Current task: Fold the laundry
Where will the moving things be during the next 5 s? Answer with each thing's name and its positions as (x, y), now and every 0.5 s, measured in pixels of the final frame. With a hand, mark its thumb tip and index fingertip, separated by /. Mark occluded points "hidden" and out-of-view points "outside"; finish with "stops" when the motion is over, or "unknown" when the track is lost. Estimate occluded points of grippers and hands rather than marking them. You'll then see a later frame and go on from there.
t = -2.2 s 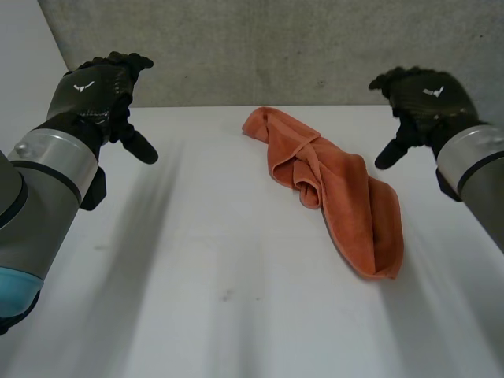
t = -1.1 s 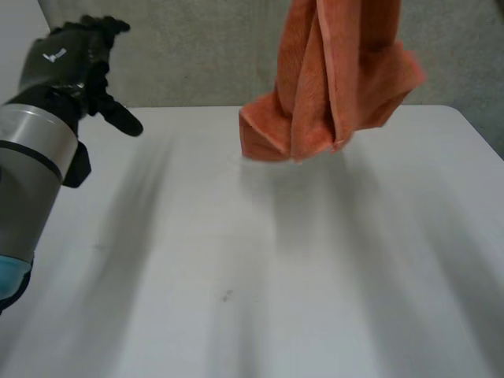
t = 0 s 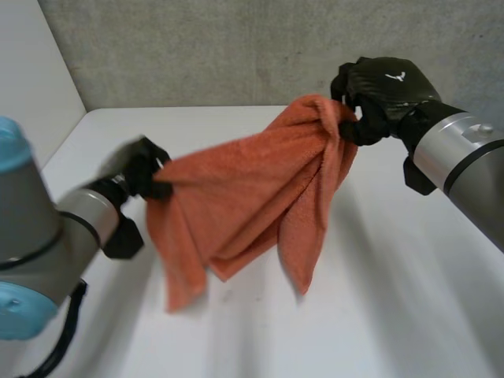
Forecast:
orange towel: (252, 195) (246, 91) (283, 217) (304, 268) (286, 264) (269, 259) (256, 210) (260, 143) (248, 163) (234, 138) (212, 136)
left hand: (169, 190)/(169, 164) (117, 17)/(108, 4) (224, 267)/(234, 217) (249, 263)/(261, 188) (209, 242)/(220, 188) (169, 221)/(178, 189) (131, 149)/(138, 131) (121, 95)/(128, 78) (128, 104)/(139, 88) outside outside
right hand: (343, 129)/(337, 102) (365, 17)/(358, 2) (341, 126)/(327, 104) (330, 161)/(310, 144) (340, 186)/(322, 169) (350, 210)/(334, 194) (368, 165)/(358, 147) (369, 107)/(359, 91) (359, 186)/(343, 147) (352, 260)/(333, 205) (321, 254)/(304, 199)

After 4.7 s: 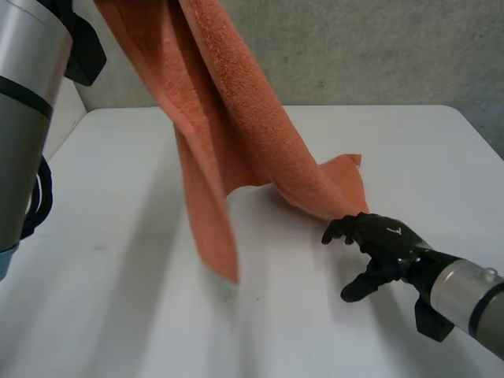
orange towel: (229, 120) (201, 147) (177, 139) (207, 176) (244, 160) (243, 124) (271, 185) (269, 187) (269, 190) (269, 190) (260, 204)
left hand: outside outside (98, 2)/(106, 0) (70, 66)/(81, 51) (95, 67)/(102, 48) (89, 98)/(94, 78) (105, 175)/(110, 161) (102, 179)/(106, 165) (102, 183)/(108, 170) stops
right hand: (345, 296)/(325, 241) (306, 225)/(291, 172) (261, 220)/(255, 198) (361, 193)/(347, 173) (400, 106)/(387, 84) (383, 130)/(372, 108) (369, 238)/(359, 213) (395, 244)/(393, 213) (405, 239)/(403, 225) (400, 239)/(398, 224) (415, 217)/(406, 202)

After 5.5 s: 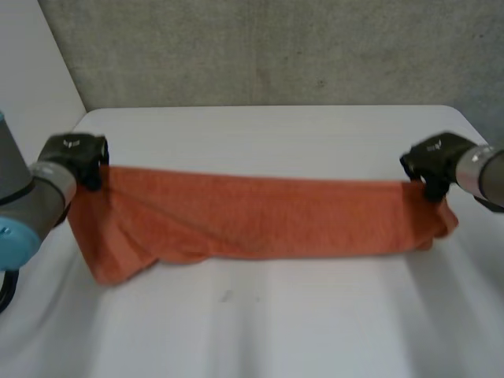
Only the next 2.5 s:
orange towel: (250, 218) (252, 38) (256, 102) (260, 166) (265, 217) (274, 216)
left hand: (97, 182)/(105, 165) (49, 28)/(52, 8) (69, 83)/(73, 63) (90, 138)/(95, 119) (109, 181)/(115, 154) (124, 174)/(131, 110)
right hand: (429, 195)/(414, 179) (443, 39)/(436, 16) (431, 96)/(421, 75) (419, 154)/(405, 135) (411, 194)/(394, 170) (421, 165)/(401, 106)

